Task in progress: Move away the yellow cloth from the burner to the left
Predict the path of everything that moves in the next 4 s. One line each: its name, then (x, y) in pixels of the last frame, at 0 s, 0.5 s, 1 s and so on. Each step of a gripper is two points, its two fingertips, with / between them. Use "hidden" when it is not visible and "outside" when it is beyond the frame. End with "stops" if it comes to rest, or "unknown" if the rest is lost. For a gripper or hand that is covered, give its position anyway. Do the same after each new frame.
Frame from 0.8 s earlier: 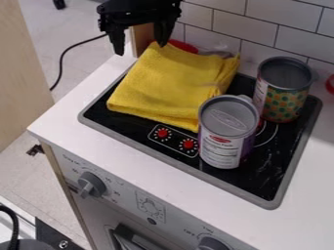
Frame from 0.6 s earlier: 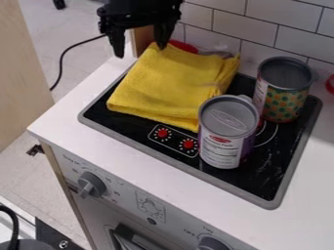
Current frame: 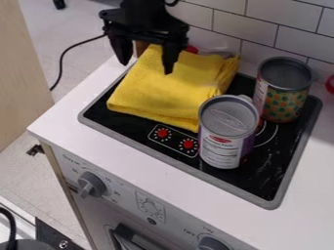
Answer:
purple can with white label: (228, 132) (228, 132) (228, 132) (228, 132) (243, 135) (265, 136) (278, 134) (282, 133) (282, 133)
black robot gripper: (125, 65)/(168, 74) (126, 67)/(152, 88) (145, 85)/(151, 115) (177, 98)/(169, 133) (213, 111)/(202, 148) (240, 120)/(230, 157) (253, 119)/(244, 156) (235, 106)/(224, 140) (213, 93)/(200, 126)

